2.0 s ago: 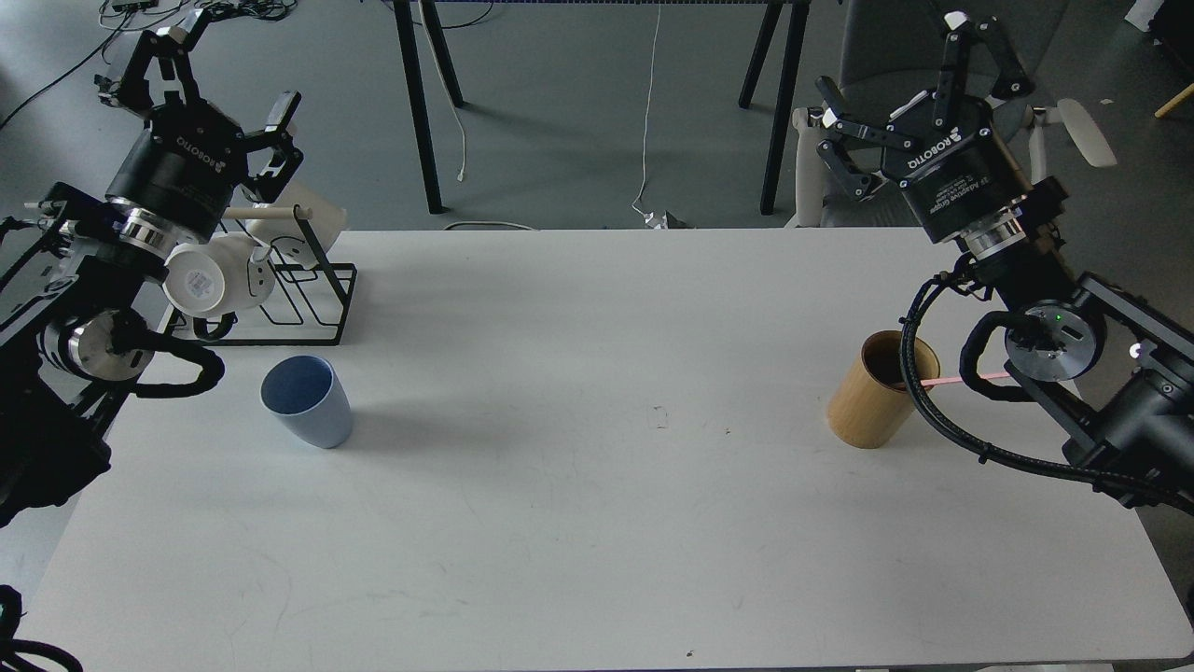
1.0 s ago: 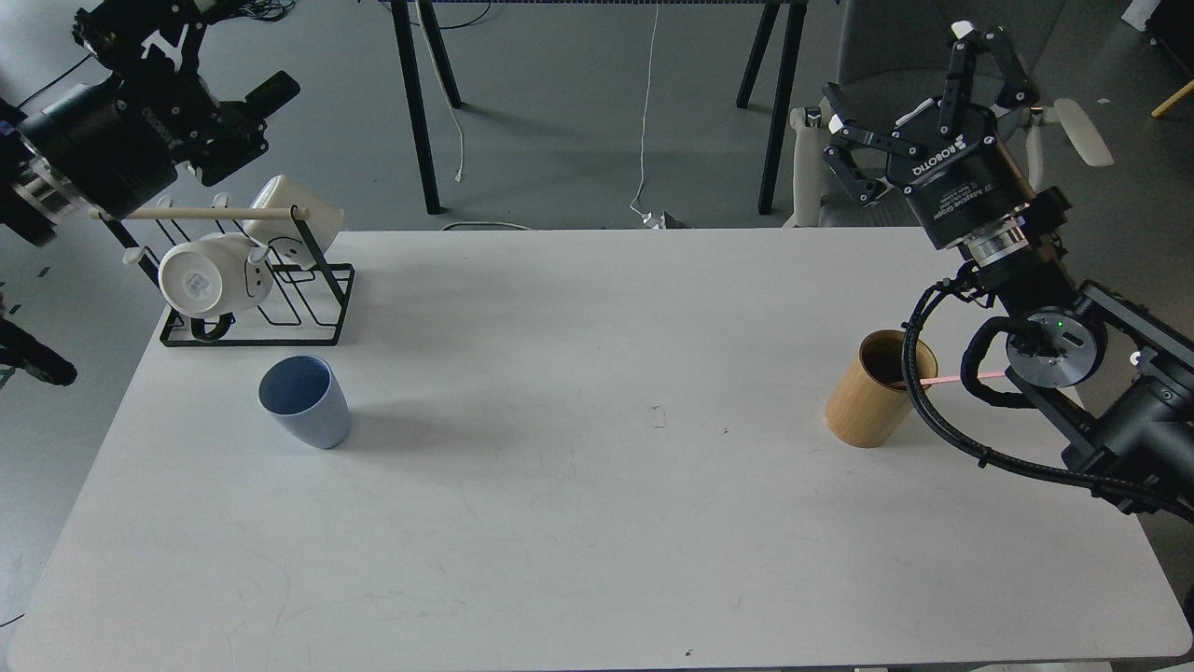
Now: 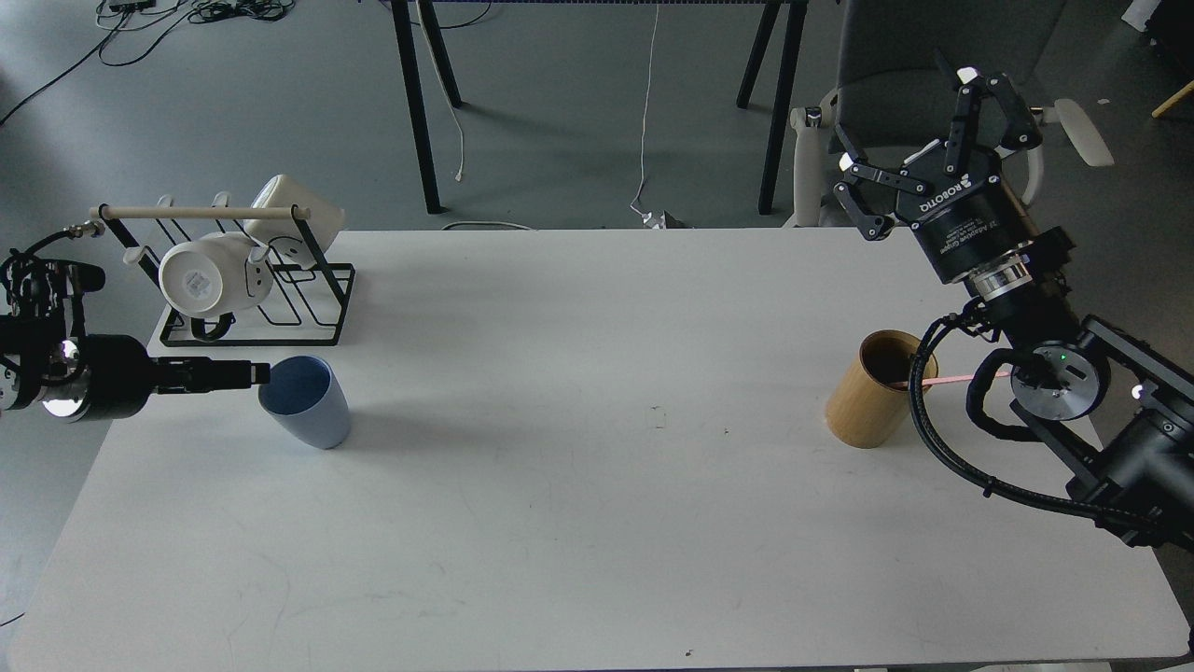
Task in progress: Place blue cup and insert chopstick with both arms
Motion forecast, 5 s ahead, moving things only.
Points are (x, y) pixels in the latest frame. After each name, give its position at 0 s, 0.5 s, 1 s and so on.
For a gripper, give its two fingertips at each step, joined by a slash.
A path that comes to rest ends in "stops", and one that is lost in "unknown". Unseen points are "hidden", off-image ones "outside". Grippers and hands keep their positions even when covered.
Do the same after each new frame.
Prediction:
blue cup: (306, 401) (306, 401) (306, 401) (306, 401) (309, 403) (357, 379) (506, 291) (639, 352) (634, 353) (624, 377) (622, 383)
robot's left gripper: (265, 375)/(204, 375) (284, 371)/(234, 371) (284, 375)/(243, 375) (284, 370)/(256, 369) (286, 373)/(280, 373) (308, 365)/(305, 365) (468, 238)/(466, 238) (624, 318)/(621, 316) (609, 317)/(607, 315) (602, 341)/(600, 339) (601, 350)/(597, 347)
robot's right gripper: (932, 55)/(842, 123) (939, 69)/(850, 135) (941, 79)/(853, 143) (946, 83)/(858, 147) (947, 92)/(861, 155) (950, 102)/(864, 164) (1089, 19)/(977, 74) (1147, 2)/(1025, 52) (1139, 19)/(1020, 68) stops

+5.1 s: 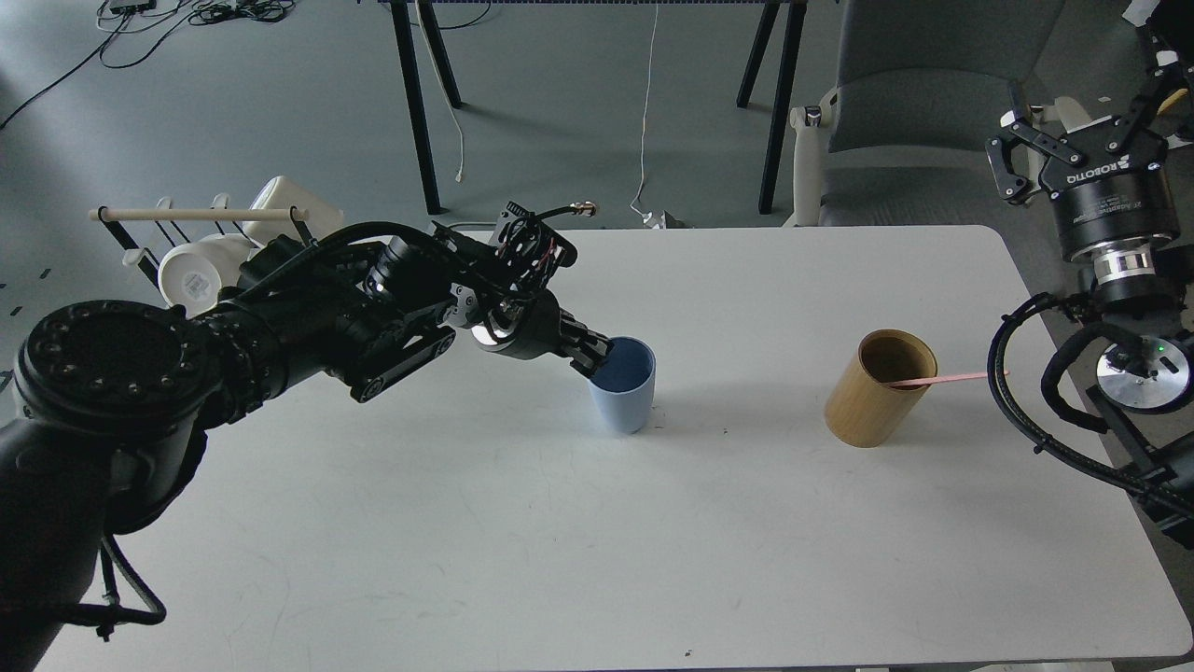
robot's left gripper: (602, 350)/(597, 345) (625, 355)/(606, 340) (653, 354)/(623, 335) (660, 234)/(611, 240) outside/(416, 24) (258, 29)/(329, 100) (277, 57)/(346, 126) (278, 70)/(345, 138) (278, 81)/(344, 148) (277, 87)/(342, 154) (277, 95)/(342, 161)
robot's right gripper: (1136, 29)/(1018, 77) (1135, 30)/(1018, 78) (1135, 25)/(1017, 73) outside/(1023, 39) outside (1123, 96)/(1145, 123) (1011, 295)/(1056, 299) (962, 362)/(1004, 362) (947, 351)/(976, 350) (937, 357)/(958, 356) (936, 360)/(950, 359)

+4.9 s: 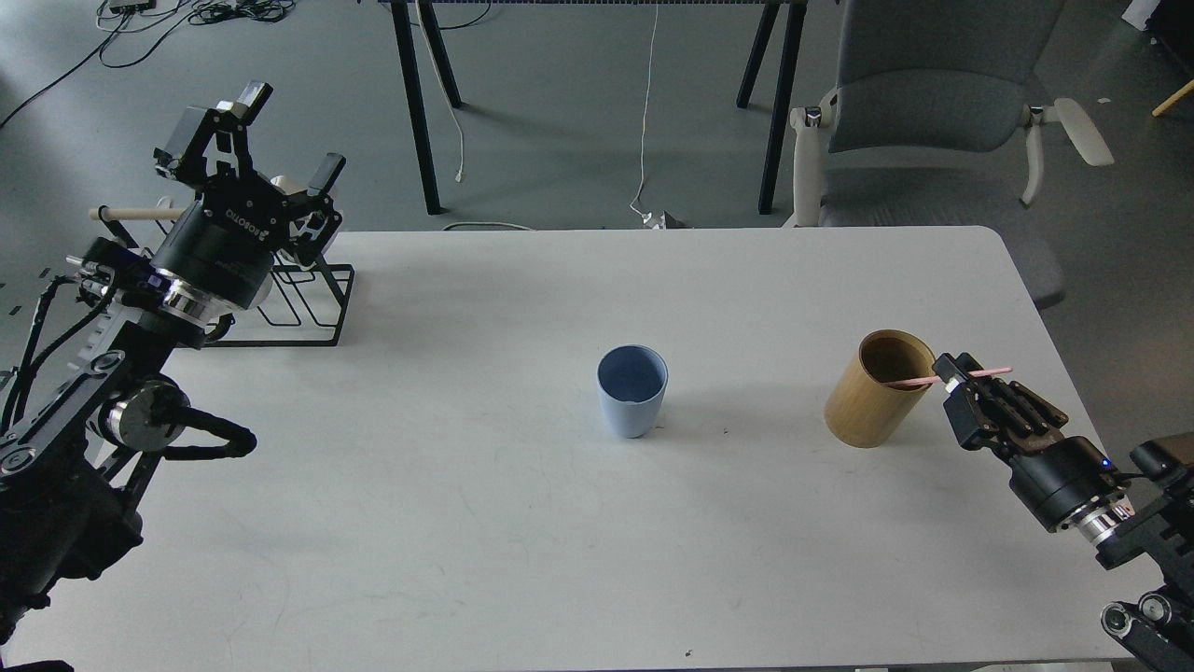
pink chopstick: (933, 379) (935, 377) (951, 353) (964, 272) (920, 154) (716, 223) (722, 278) (716, 313) (695, 350) (661, 364) (628, 377)
robot's left gripper: (277, 94)/(342, 160) (276, 99)/(341, 165) (277, 104)/(342, 169) (280, 115)/(343, 179) (286, 140)/(345, 201) (285, 148)/(343, 209) (284, 148)/(342, 210) (284, 146)/(342, 207) (289, 146)/(347, 207) (291, 144)/(349, 205) (292, 86)/(355, 152)
robot's right gripper: (937, 359)/(951, 358) (941, 358)/(944, 358) (958, 341)/(958, 341) (1022, 252)/(1022, 252) (916, 119)/(916, 119) (718, 194)/(718, 194) (721, 252)/(721, 252) (727, 297)/(729, 294) (696, 332)/(719, 301) (708, 171)/(745, 154) outside/(866, 42)

